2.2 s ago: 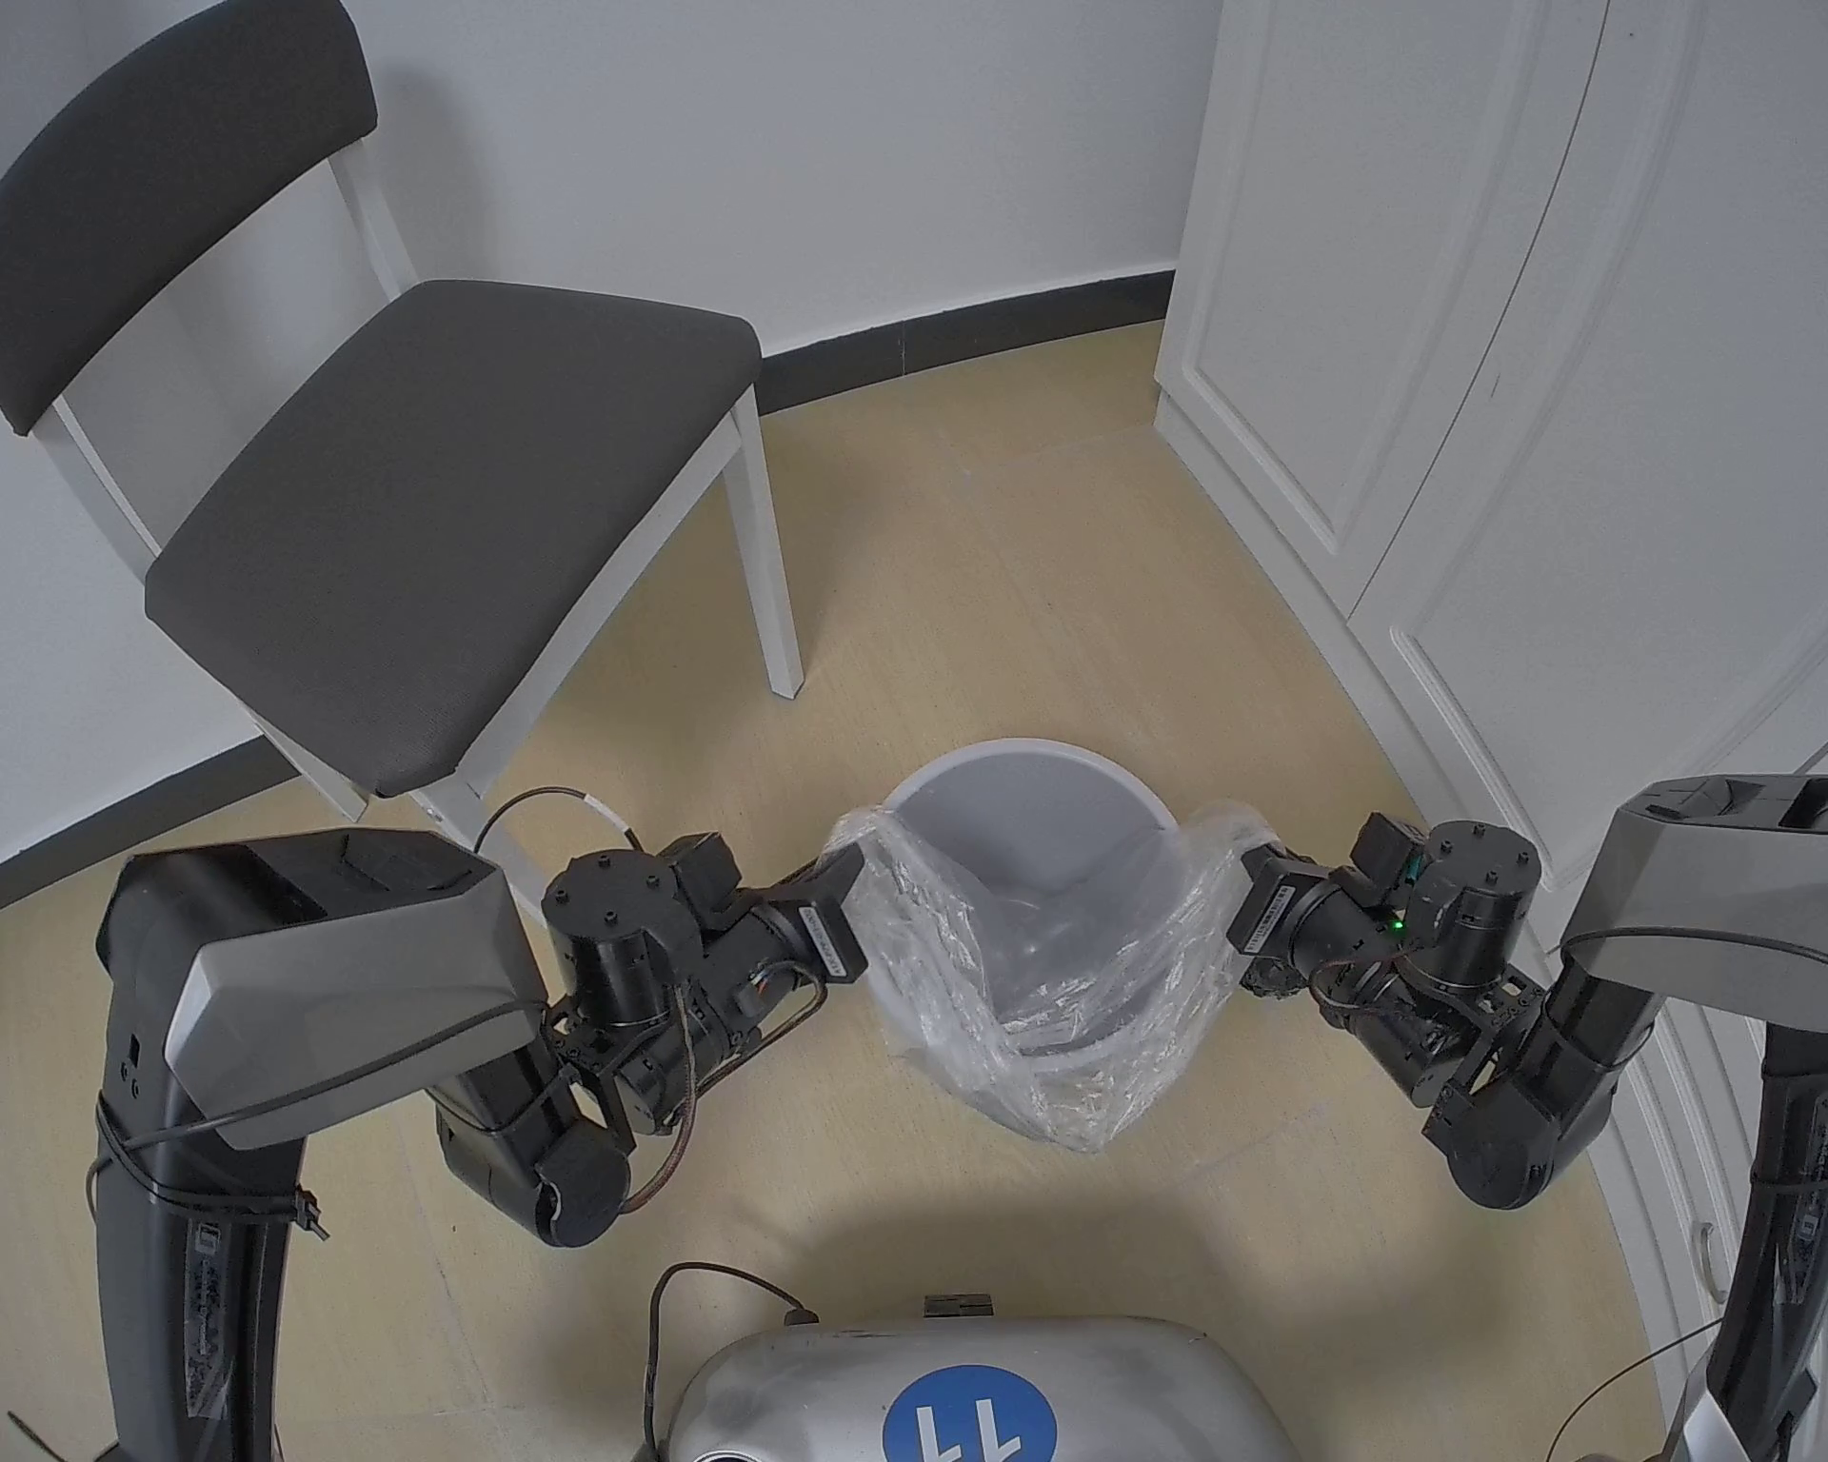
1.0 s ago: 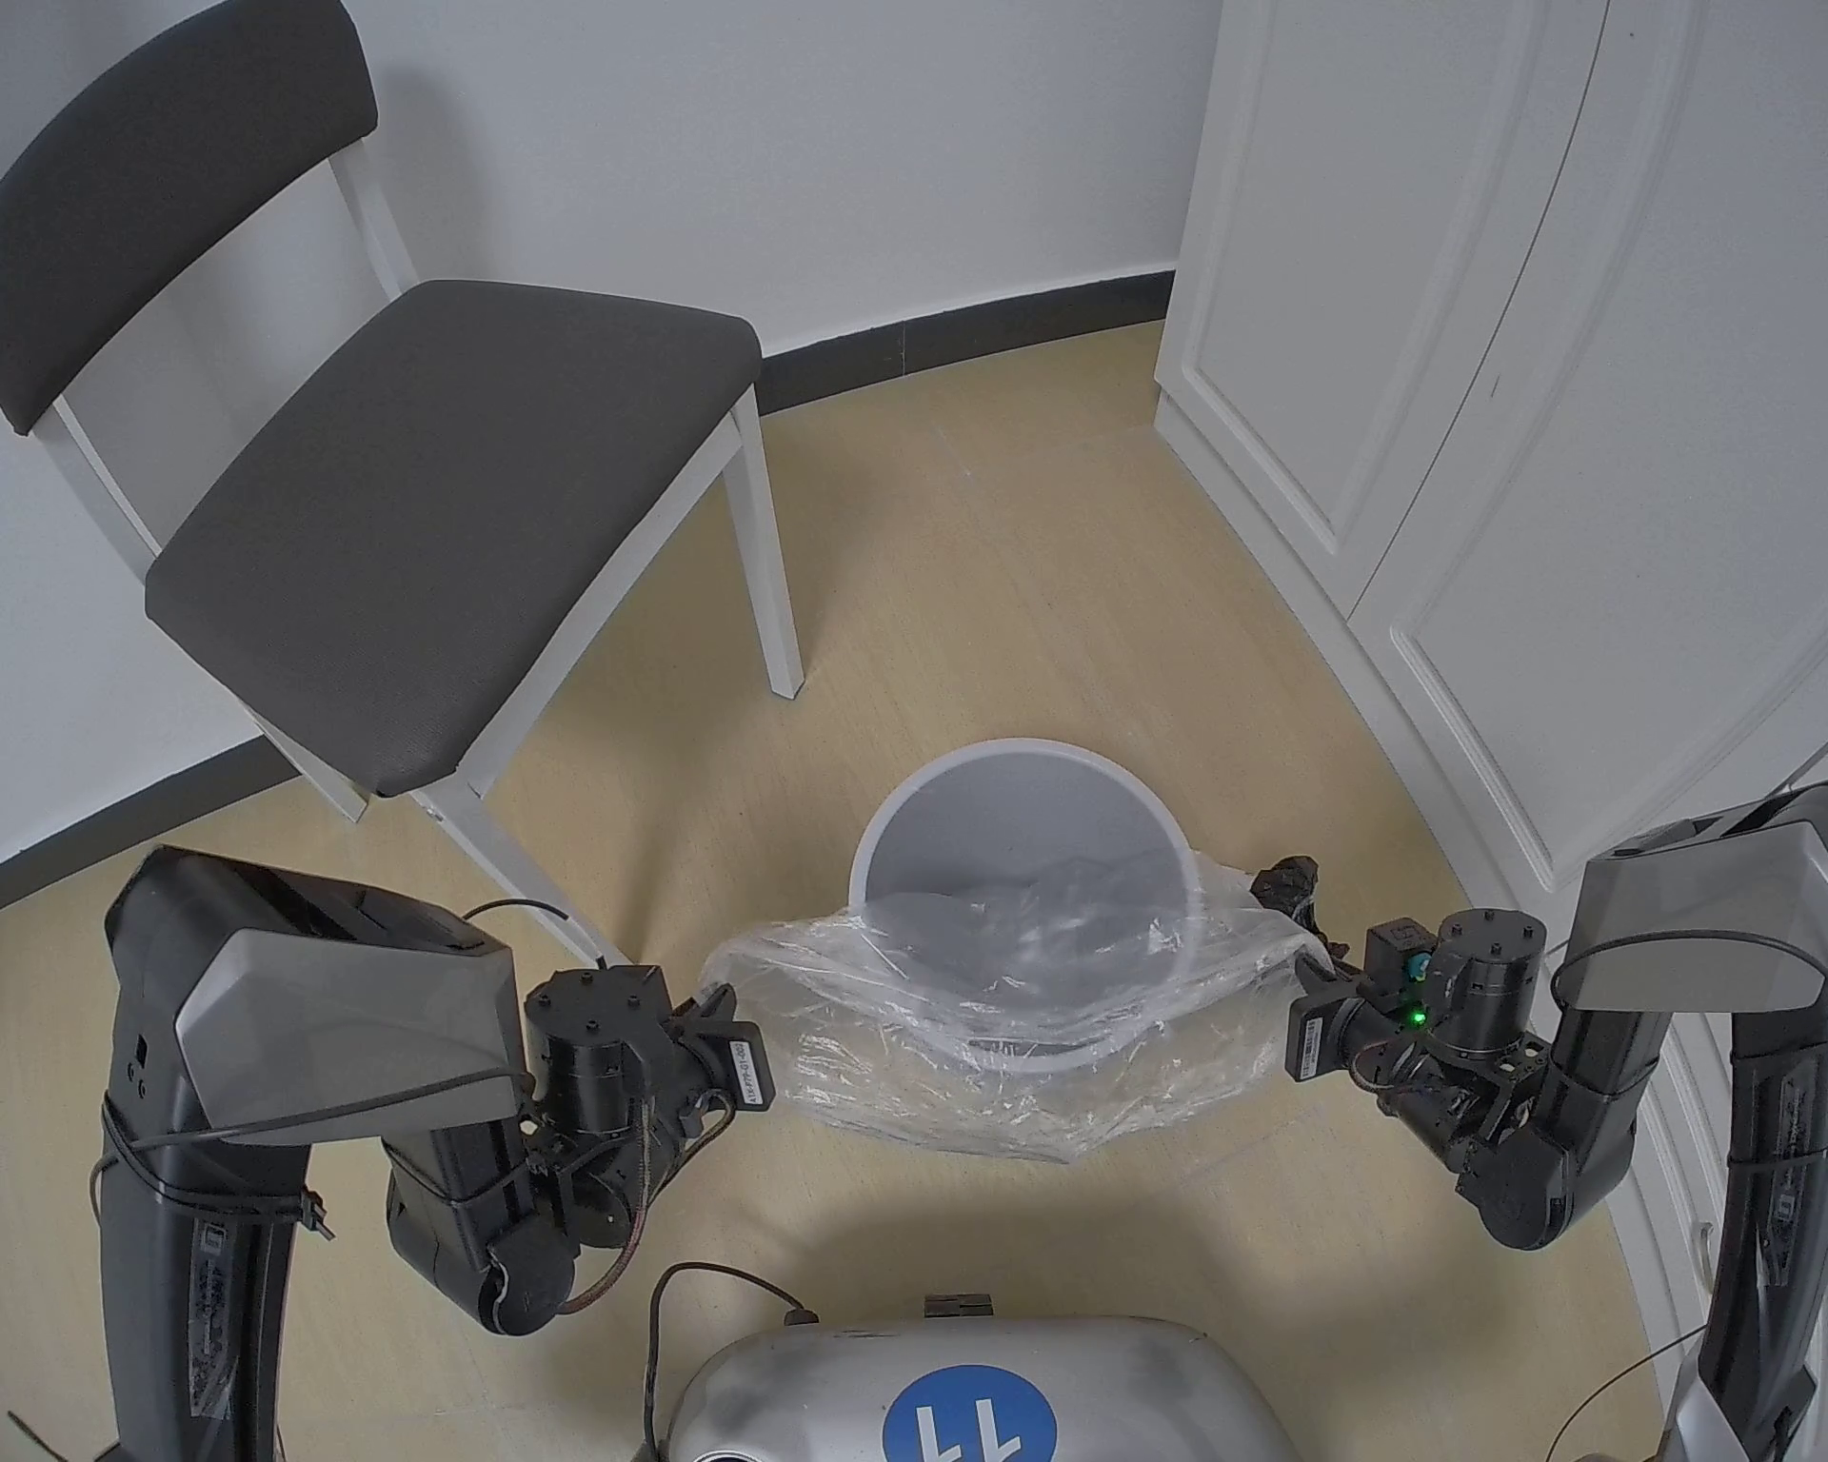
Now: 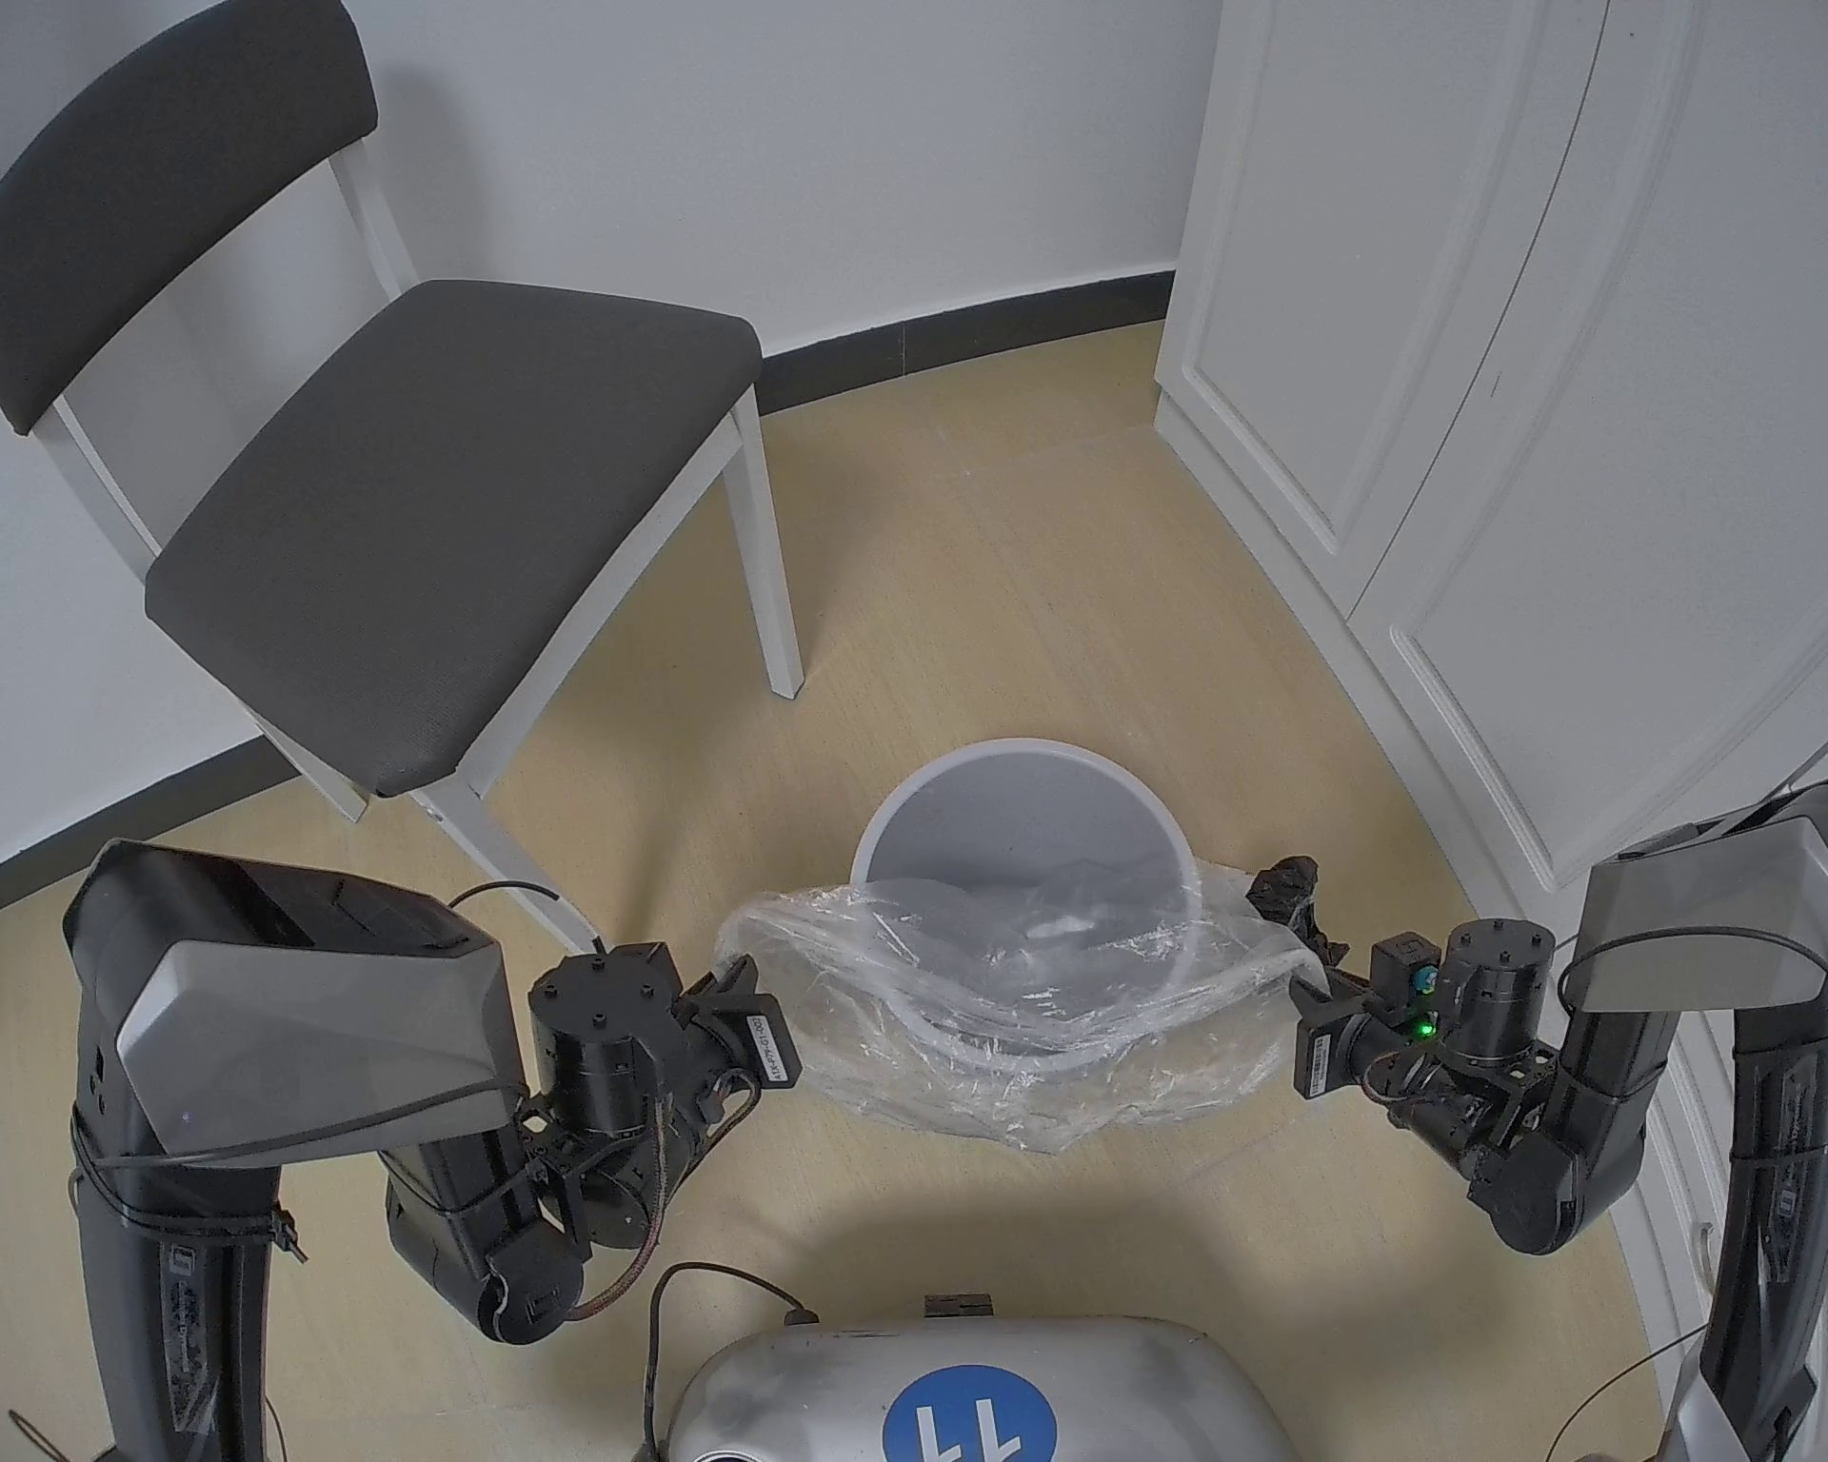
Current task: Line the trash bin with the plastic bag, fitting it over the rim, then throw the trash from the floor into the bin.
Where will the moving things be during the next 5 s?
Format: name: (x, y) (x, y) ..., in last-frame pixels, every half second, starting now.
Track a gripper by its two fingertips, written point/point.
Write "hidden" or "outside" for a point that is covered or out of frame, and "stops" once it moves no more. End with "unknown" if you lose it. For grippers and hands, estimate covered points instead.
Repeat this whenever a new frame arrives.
clear plastic bag: (1017, 1005) (1038, 1015) (1058, 1026) (1053, 1021) (1040, 1010) (1019, 992) (1017, 983) (1020, 979) (1020, 979) (1020, 977) (1029, 947)
robot's left gripper: (740, 970)/(748, 970) (738, 971)/(746, 970) (721, 970)/(729, 969) (704, 966)/(711, 965) (704, 925)/(712, 924) (721, 861)/(729, 859) (661, 862)/(799, 817) (658, 859)/(796, 813) (656, 857)/(793, 811) (652, 853)/(789, 807) (633, 844)/(768, 795)
robot's right gripper: (1298, 984)/(1320, 977) (1257, 1069)/(1341, 1020) (1369, 1109)/(1410, 1051) (1393, 1113)/(1426, 1060) (1319, 1027)/(1405, 987) (1117, 1110)/(1261, 1009) (1032, 1079)/(1166, 967) (1035, 1010)/(1167, 920) (1001, 1033)/(1135, 945) (1051, 976)/(1070, 965) (1094, 801)/(1101, 798)

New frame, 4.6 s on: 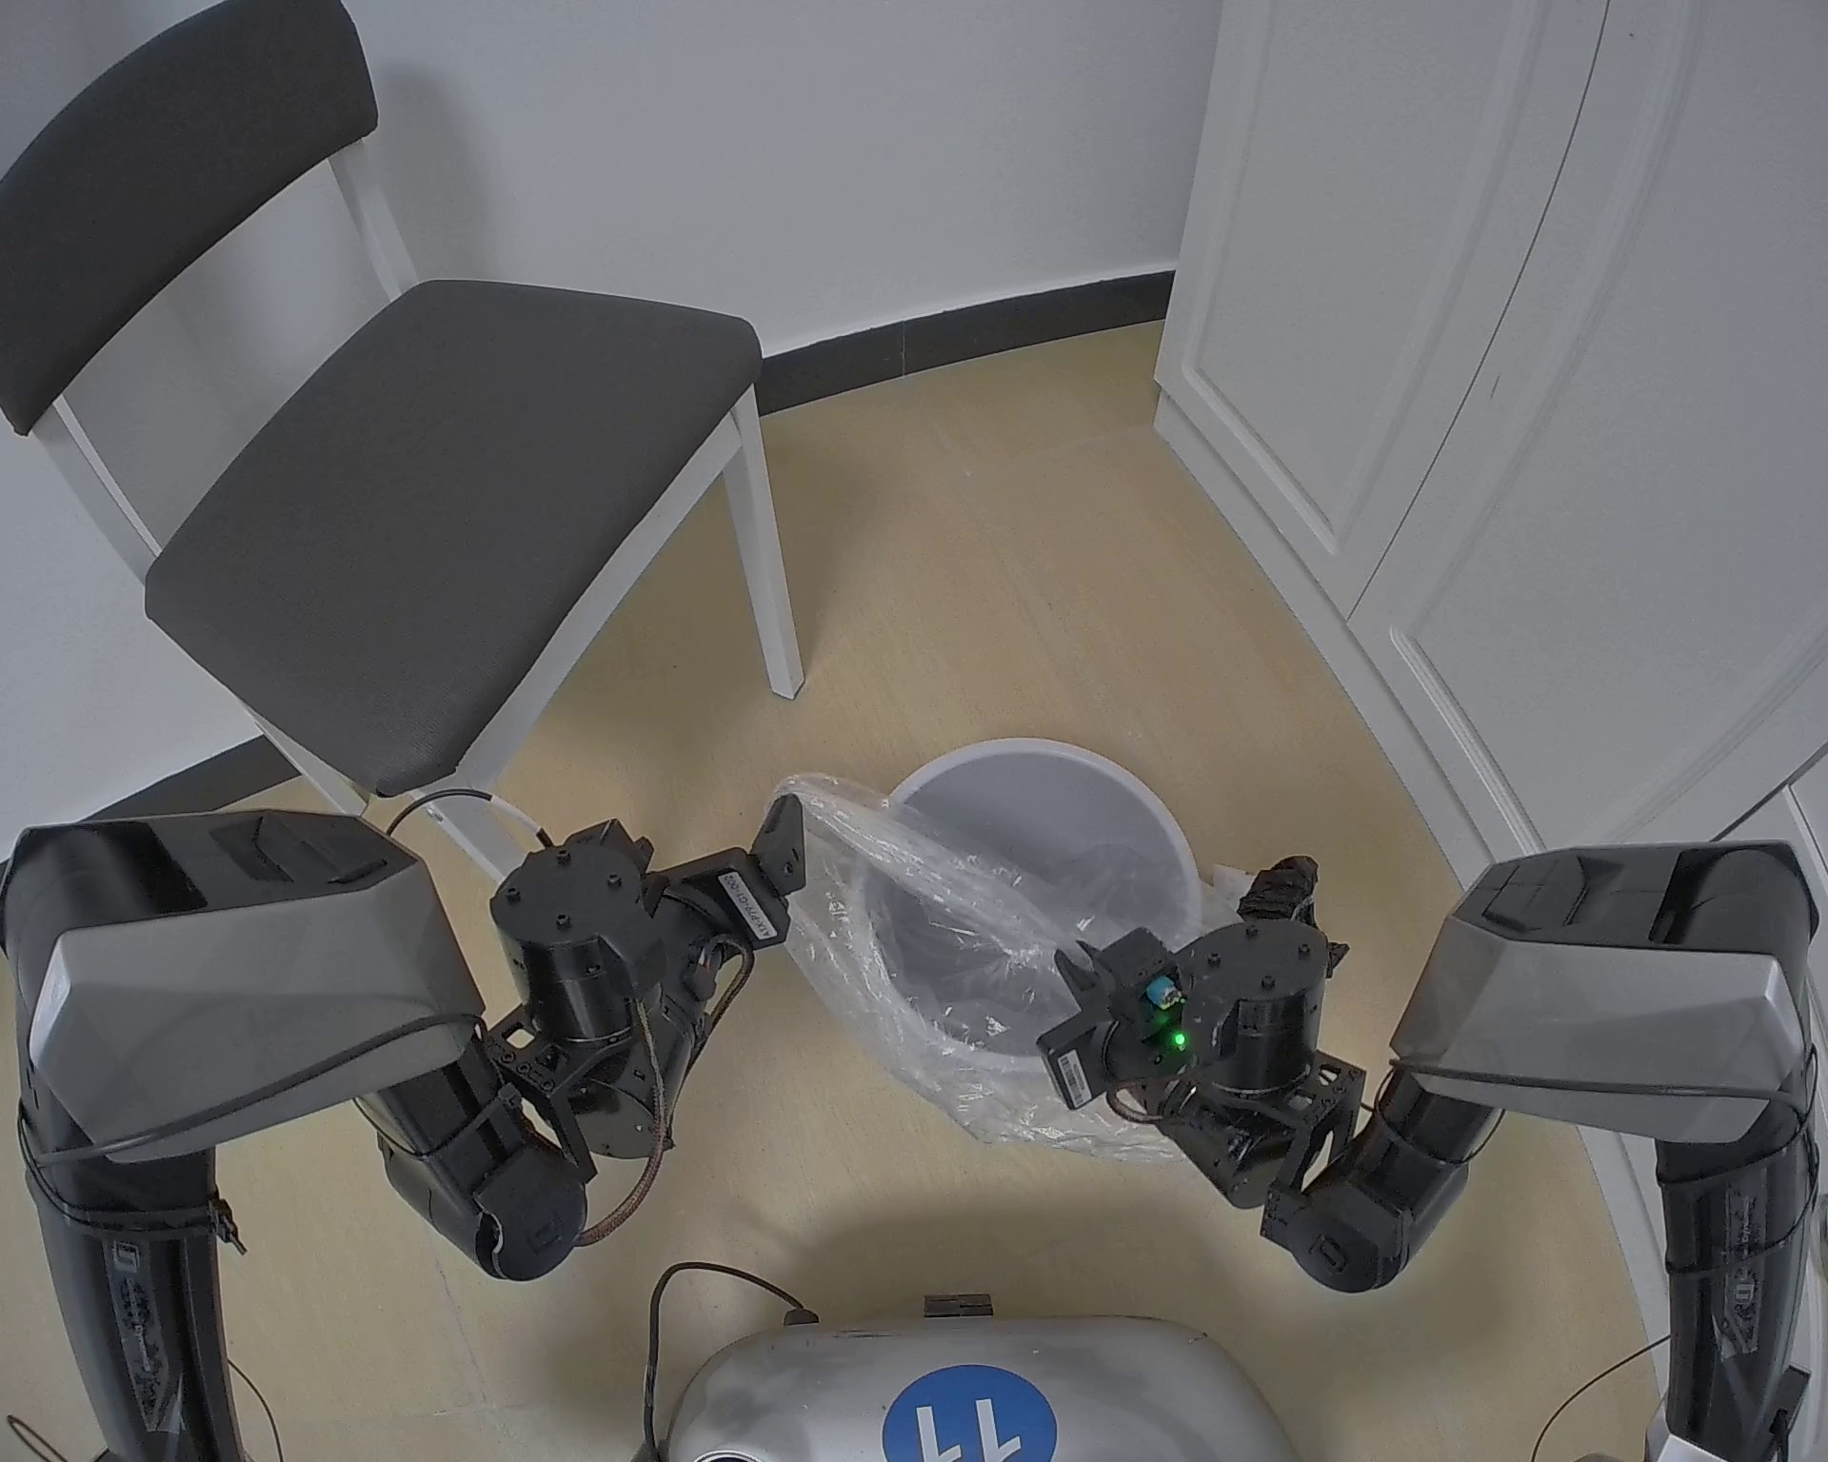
clear plastic bag: (1020, 977) (1031, 939) (1025, 893) (1021, 870) (1028, 861) (1034, 861) (1029, 862) (1026, 867) (1037, 883) (1048, 920) (1048, 922)
robot's left gripper: (649, 853)/(786, 806) (630, 842)/(764, 793) (632, 845)/(766, 797) (631, 842)/(765, 794) (627, 836)/(761, 787) (634, 838)/(769, 789) (686, 904)/(838, 884) (779, 876)/(938, 889) (705, 866)/(848, 869) (675, 892)/(820, 896) (671, 896)/(817, 901)
robot's right gripper: (1065, 953)/(1072, 949) (1099, 753)/(1106, 750) (1102, 644)/(1108, 642) (1095, 645)/(1101, 643) (1033, 613)/(1145, 585) (1027, 617)/(1163, 570) (1074, 766)/(1224, 686) (1187, 895)/(1329, 807) (1266, 963)/(1401, 889) (1334, 1098)/(1460, 1016) (1293, 990)/(1426, 947)

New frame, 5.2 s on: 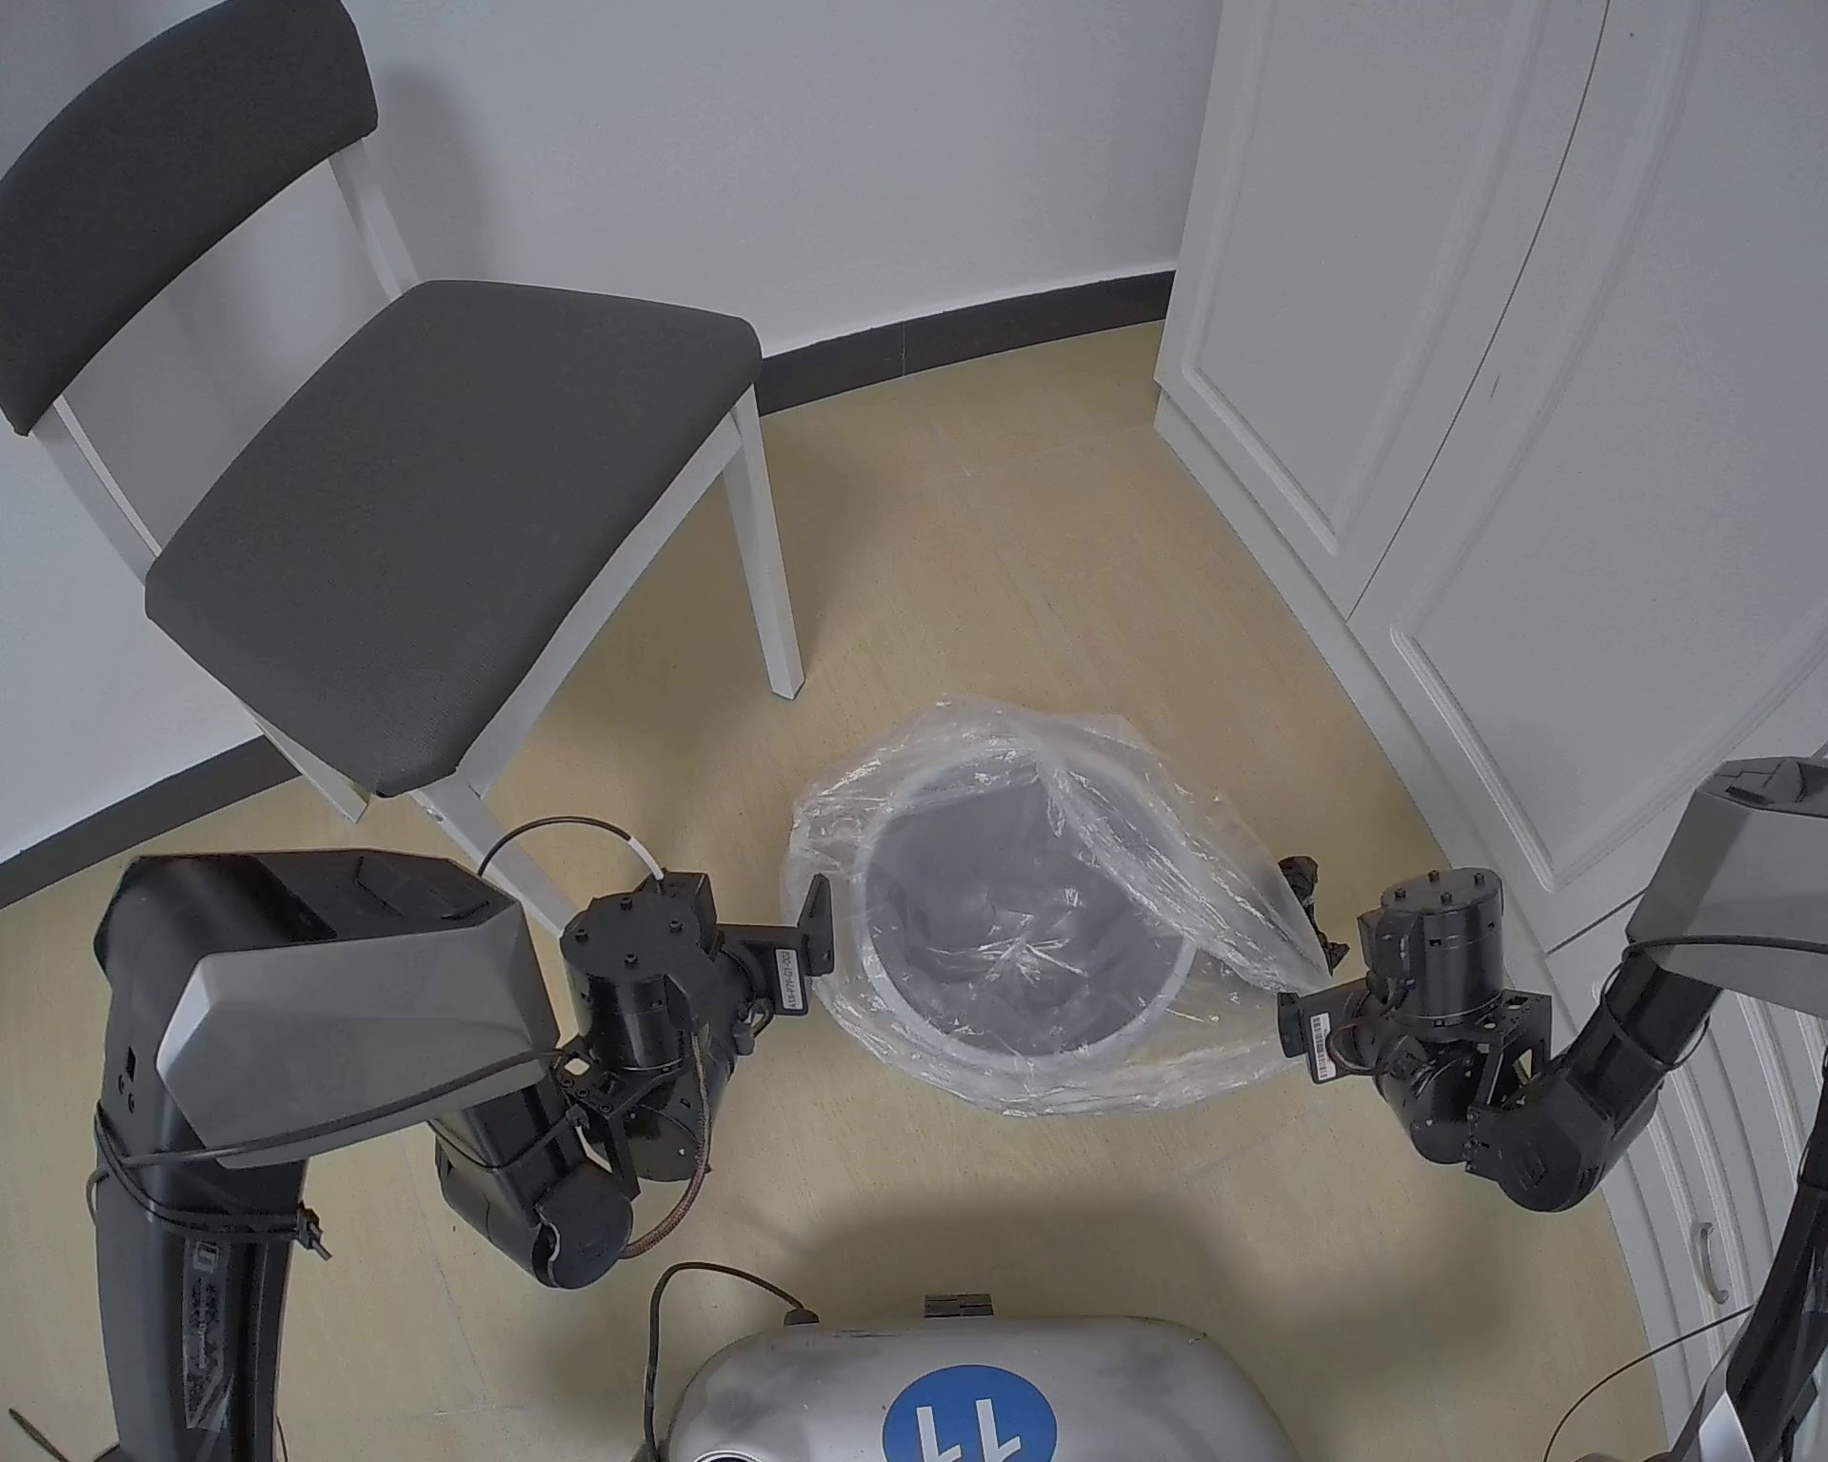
clear plastic bag: (1045, 911) (1049, 909) (1055, 906) (1063, 902) (1064, 874) (1060, 875) (1053, 877) (1047, 872) (1050, 885) (1035, 899) (1031, 905)
robot's left gripper: (668, 884)/(816, 889) (717, 839)/(881, 854) (729, 814)/(894, 828) (738, 822)/(899, 835) (750, 821)/(905, 832) (708, 793)/(849, 796) (686, 762)/(823, 759) (710, 744)/(845, 740) (727, 751)/(855, 750) (698, 774)/(825, 772) (680, 798)/(814, 796)
robot's right gripper: (1293, 988)/(1425, 945) (1254, 926)/(1396, 880) (1161, 869)/(1303, 833) (1174, 821)/(1305, 791) (1172, 701)/(1299, 690) (1180, 726)/(1304, 731) (1220, 725)/(1332, 754) (1198, 728)/(1303, 761) (1190, 760)/(1287, 795) (1192, 807)/(1287, 839) (1195, 788)/(1298, 818)

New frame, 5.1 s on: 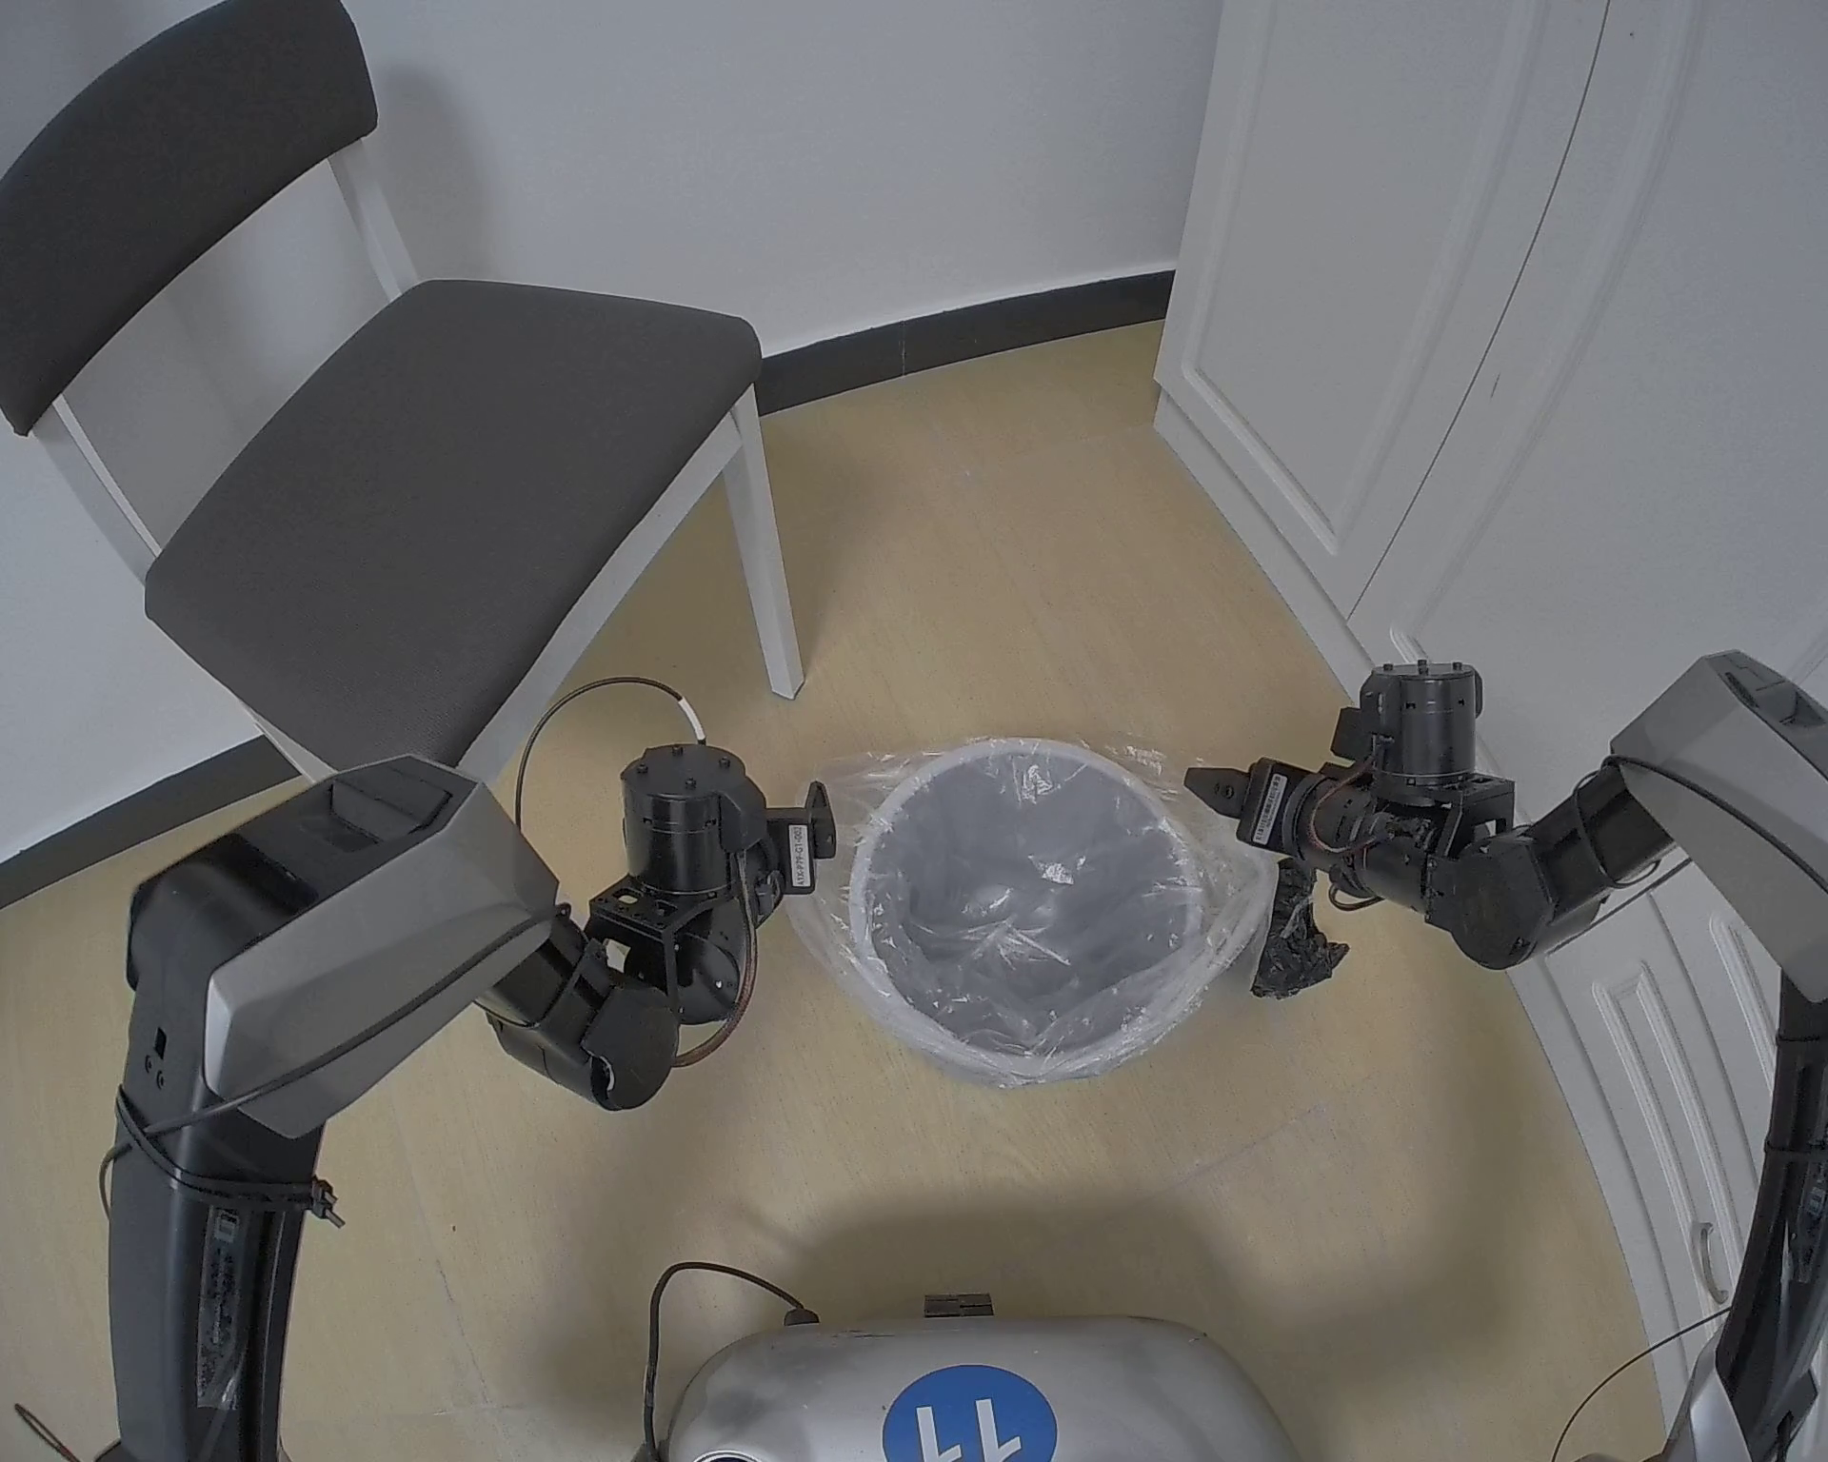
robot's left gripper: (677, 798)/(814, 797) (662, 859)/(805, 864) (687, 955)/(832, 969) (695, 1000)/(835, 1018) (689, 994)/(830, 1010) (685, 956)/(830, 969) (680, 898)/(830, 911) (677, 854)/(823, 846) (689, 894)/(828, 883) (687, 933)/(820, 926) (697, 967)/(826, 962)
robot's right gripper: (1195, 780)/(1300, 810) (1224, 840)/(1337, 850) (1244, 966)/(1357, 947) (1232, 1017)/(1341, 994) (1219, 1003)/(1324, 985) (1213, 1036)/(1316, 1014) (1267, 991)/(1376, 946) (1360, 823)/(1481, 802) (1365, 822)/(1490, 793) (1328, 855)/(1456, 819) (1316, 847)/(1440, 818)

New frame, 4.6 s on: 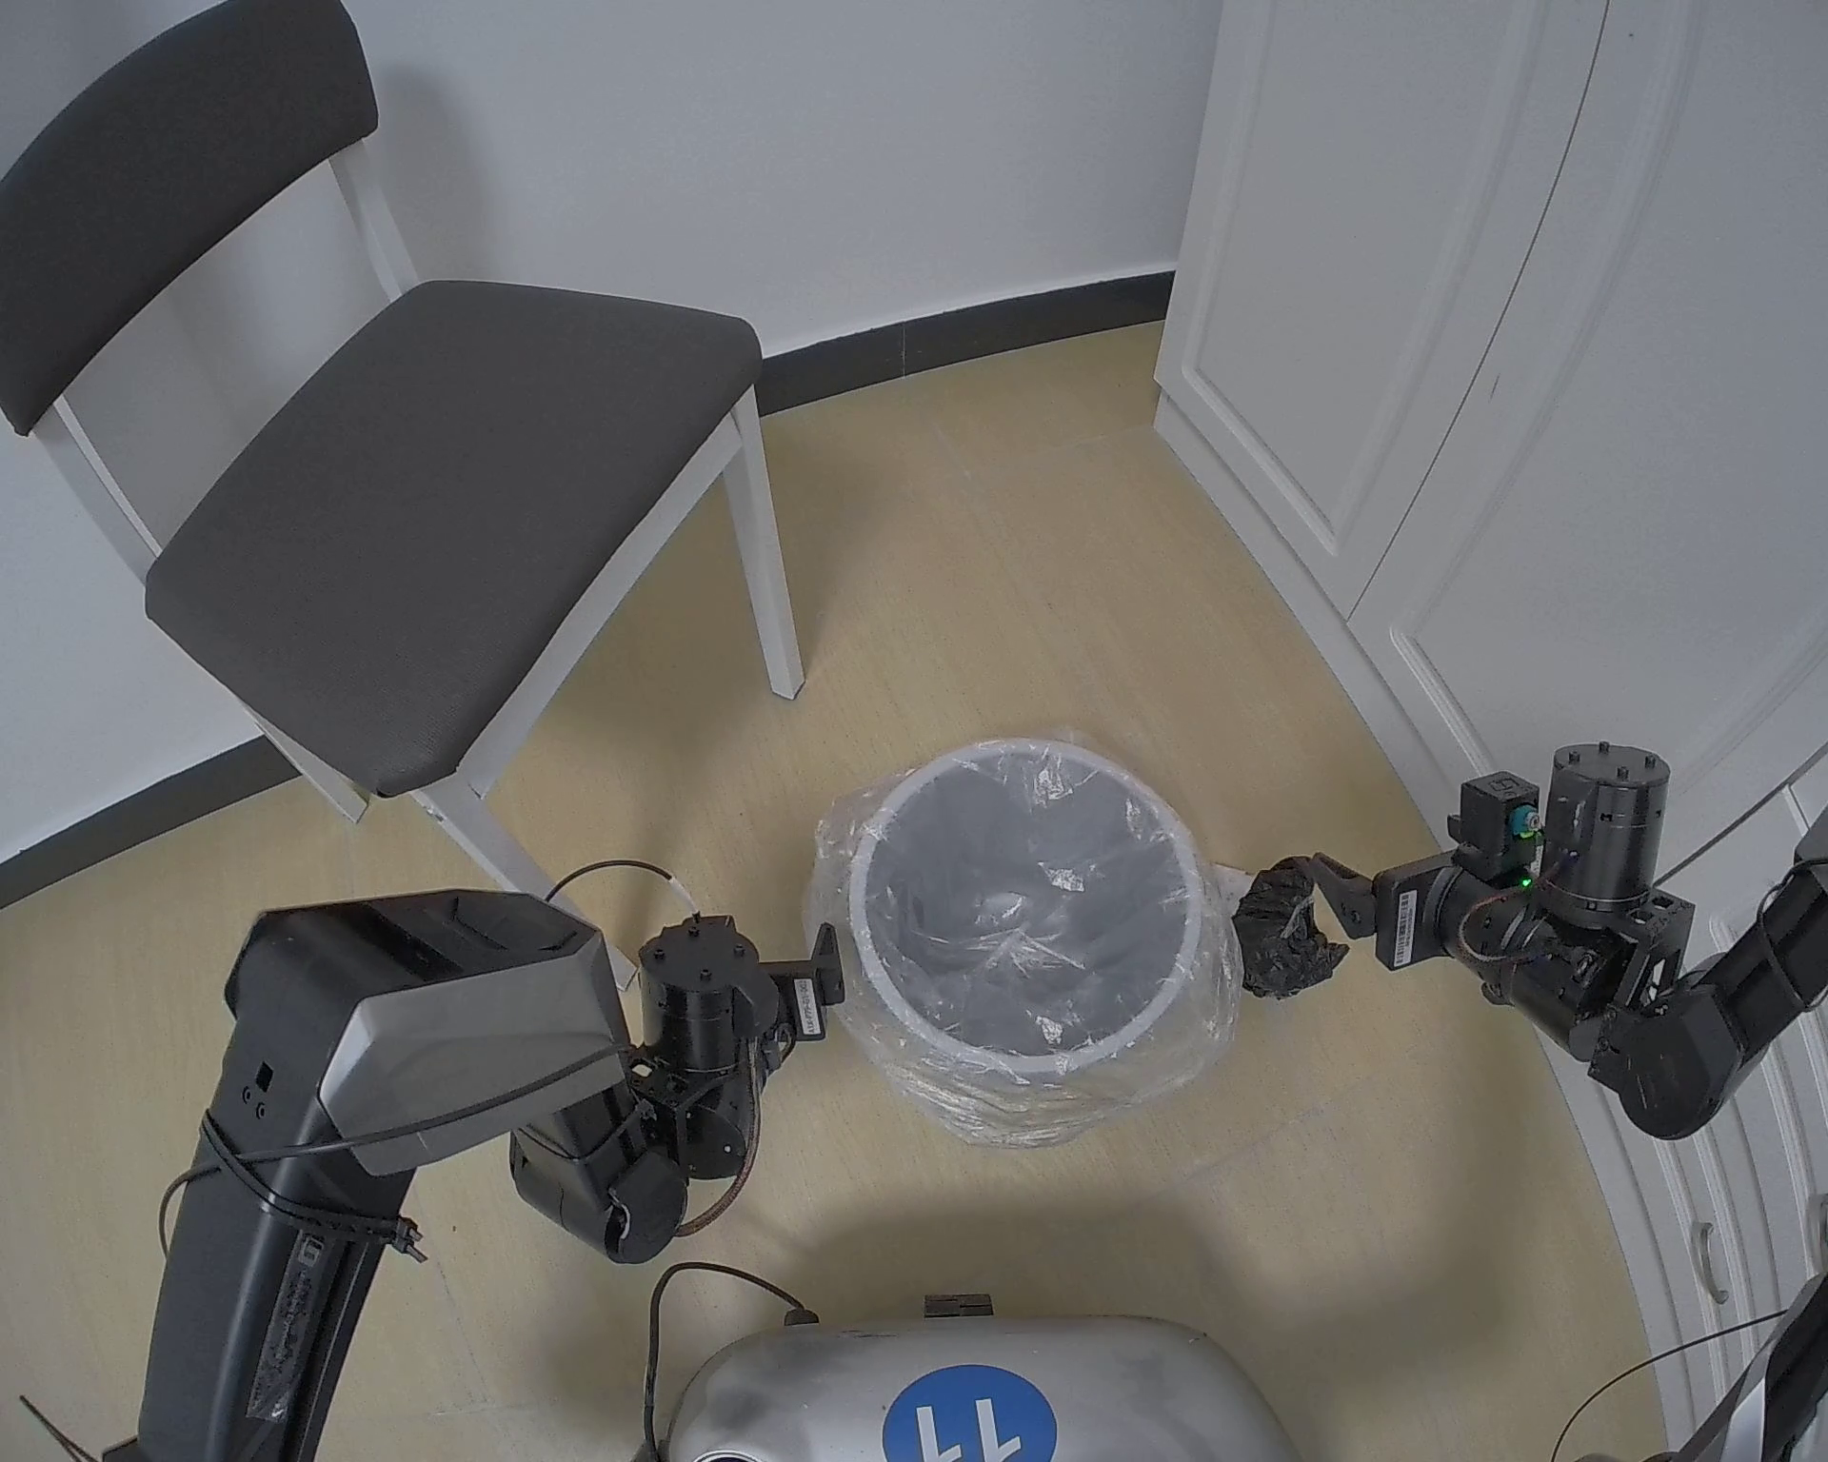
crumpled black trash: (1288, 928) (1288, 928) (1280, 939) (1253, 972) (1193, 1043) stops
robot's right gripper: (1324, 860)/(1452, 824) (1310, 850)/(1433, 823) (1259, 887)/(1369, 882) (1181, 947)/(1277, 968) (1175, 984)/(1275, 994) (1248, 999)/(1356, 970) (1206, 1067)/(1310, 1020) (1173, 1071)/(1275, 1039) (1177, 1084)/(1279, 1055) (1229, 971)/(1337, 942) (1198, 913)/(1303, 907)

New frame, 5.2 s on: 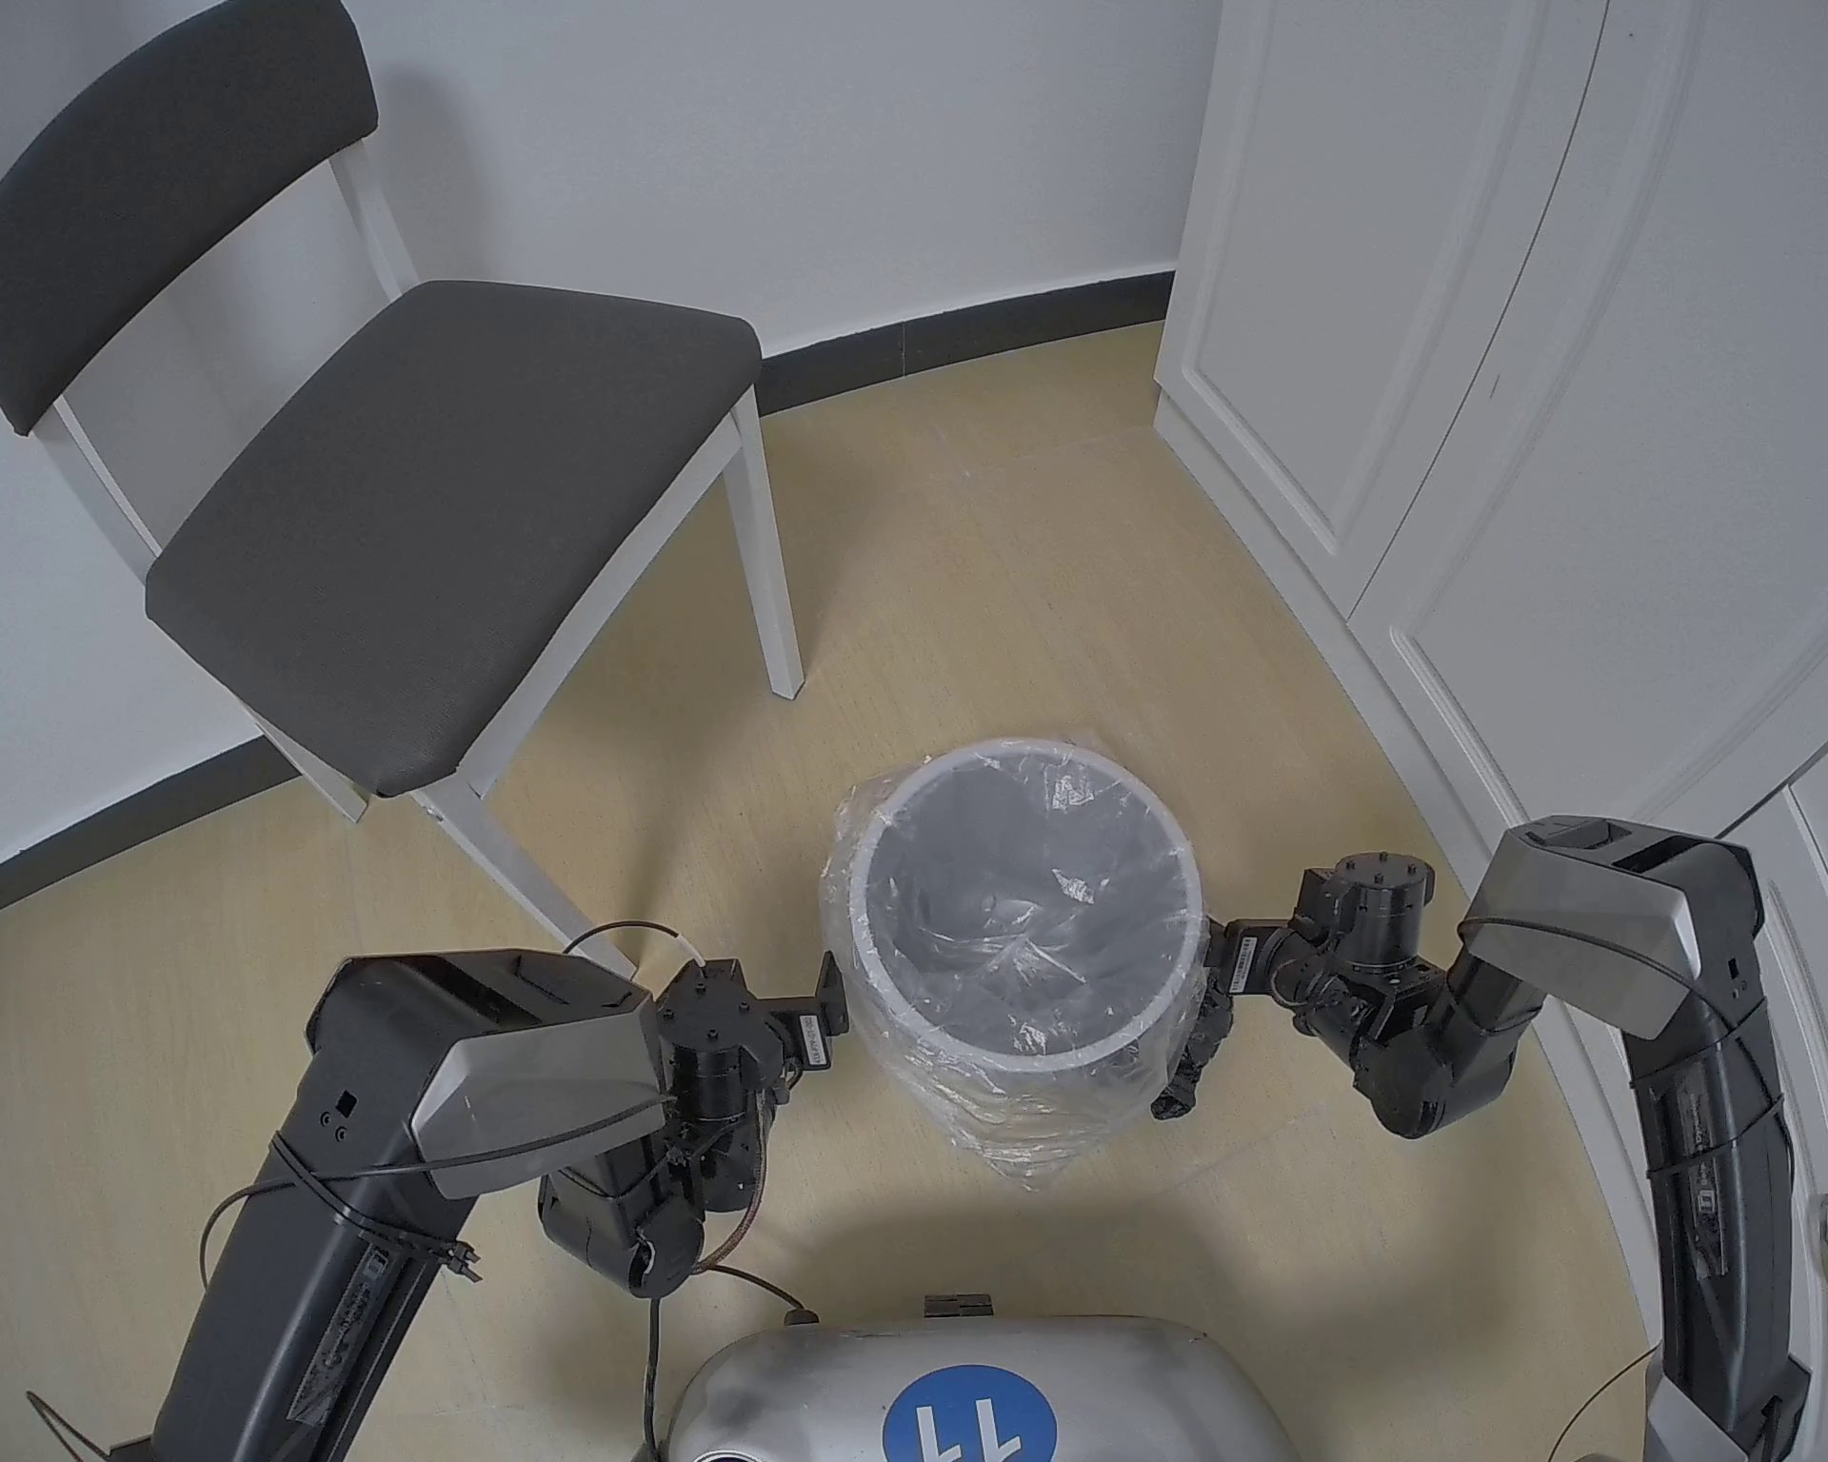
robot's left gripper: (700, 971)/(827, 964) (701, 971)/(828, 964) (686, 940)/(816, 926) (704, 974)/(832, 963) (755, 970)/(879, 968) (725, 953)/(847, 967) (659, 937)/(784, 945) (710, 1035)/(840, 1075) (768, 993)/(901, 1032) (786, 973)/(913, 1006) (765, 933)/(886, 957)
robot's right gripper: (1192, 914)/(1295, 915) (1182, 922)/(1282, 930) (1220, 896)/(1329, 890) (1325, 796)/(1428, 801) (1389, 744)/(1487, 755) (1401, 741)/(1498, 753) (1408, 742)/(1505, 753) stops

